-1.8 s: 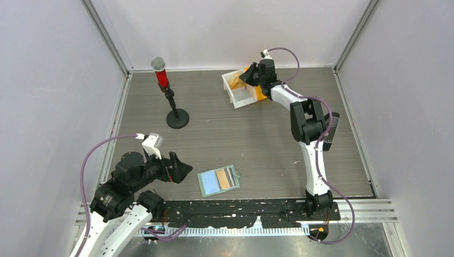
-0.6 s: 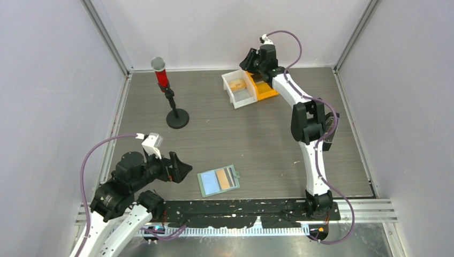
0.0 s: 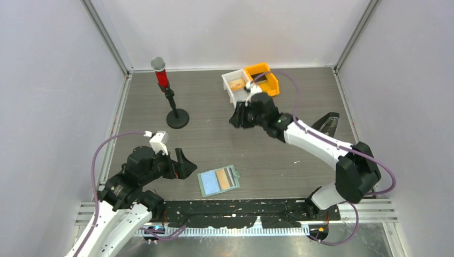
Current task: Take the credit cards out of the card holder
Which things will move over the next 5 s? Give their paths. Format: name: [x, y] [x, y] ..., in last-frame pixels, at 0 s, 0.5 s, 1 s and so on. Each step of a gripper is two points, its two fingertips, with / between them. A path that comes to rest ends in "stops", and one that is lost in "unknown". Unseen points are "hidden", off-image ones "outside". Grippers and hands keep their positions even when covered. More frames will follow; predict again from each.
robot's left gripper: [179, 164]/[196, 165] [193, 175]/[203, 173] [200, 178]/[204, 177] stops
robot's right gripper: [230, 120]/[238, 120] [227, 169]/[233, 167] [221, 176]/[227, 174] [228, 176]/[235, 173] [229, 176]/[236, 174] [228, 174]/[235, 172] stops

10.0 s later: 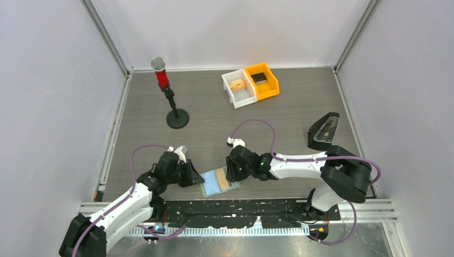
orange credit card: [223, 179] [221, 179] [219, 180] [217, 182] [215, 184] [214, 184] [214, 184] [215, 183] [218, 182] [218, 182] [222, 177]
robot's right gripper: [227, 178]/[231, 176] [225, 176]/[230, 174] [213, 183]/[218, 180] [214, 180]/[219, 177] [216, 177]/[220, 175] [218, 175]/[221, 174] [216, 177]/[218, 176] [219, 175]/[219, 175] [221, 173]/[222, 173] [222, 174]/[222, 174] [224, 170]/[225, 170]

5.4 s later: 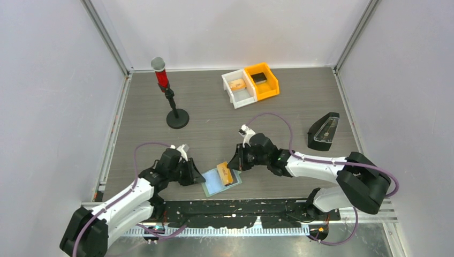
orange credit card: [225, 173] [224, 170] [221, 169] [219, 172] [219, 179] [218, 184] [218, 184] [218, 185] [218, 184] [224, 164] [237, 112]
robot's left gripper: [202, 180]/[205, 179] [204, 172]/[212, 169] [210, 166]/[215, 164] [214, 165]/[214, 165] [214, 171]/[214, 171] [215, 176]/[215, 176] [215, 176]/[215, 176] [215, 177]/[215, 177] [215, 176]/[215, 176] [209, 173]/[216, 174] [195, 165]/[209, 167]
robot's right gripper: [228, 165]/[229, 165] [228, 161]/[228, 161] [225, 161]/[225, 161] [225, 164]/[225, 164] [225, 164]/[228, 161] [228, 171]/[231, 165] [224, 174]/[225, 171] [222, 174]/[222, 171] [222, 176]/[223, 173] [227, 165]/[227, 165] [244, 109]/[245, 109]

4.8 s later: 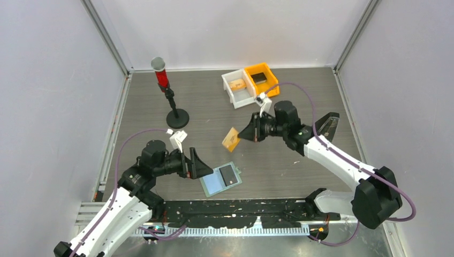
orange credit card: [231, 139] [242, 92] [241, 78] [238, 79] [238, 81] [238, 84] stops
robot's left gripper: [201, 168]/[213, 170] [189, 162]/[205, 166] [184, 164]/[201, 168] [183, 163]/[200, 168] [183, 163]/[200, 168] [183, 163]/[200, 168] [182, 162]/[199, 168] [182, 163]/[200, 165] [194, 174]/[208, 170] [201, 170]/[211, 166] [205, 169]/[213, 165]
robot's right gripper: [239, 136]/[239, 135] [250, 80]/[251, 81] [244, 74]/[245, 74] [241, 76]/[242, 76] [241, 78]/[242, 78] [241, 75]/[245, 76] [241, 72]/[245, 74] [247, 92]/[254, 93] [240, 153]/[245, 151] [229, 167]/[235, 165] [229, 169]/[235, 167]

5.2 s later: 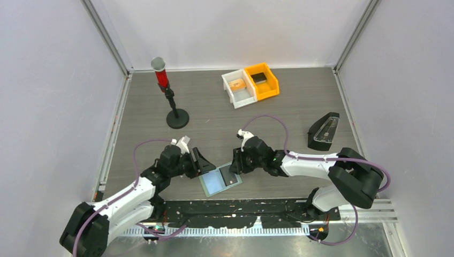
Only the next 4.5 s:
robot's left gripper: [208, 170]/[215, 166] [213, 174]/[218, 172] [214, 175]/[219, 173] [215, 176]/[220, 174] [217, 174]/[220, 173] [217, 176]/[220, 175] stops
robot's right gripper: [230, 170]/[236, 168] [232, 173]/[236, 171] [233, 177]/[237, 176] [232, 178]/[235, 177] stops

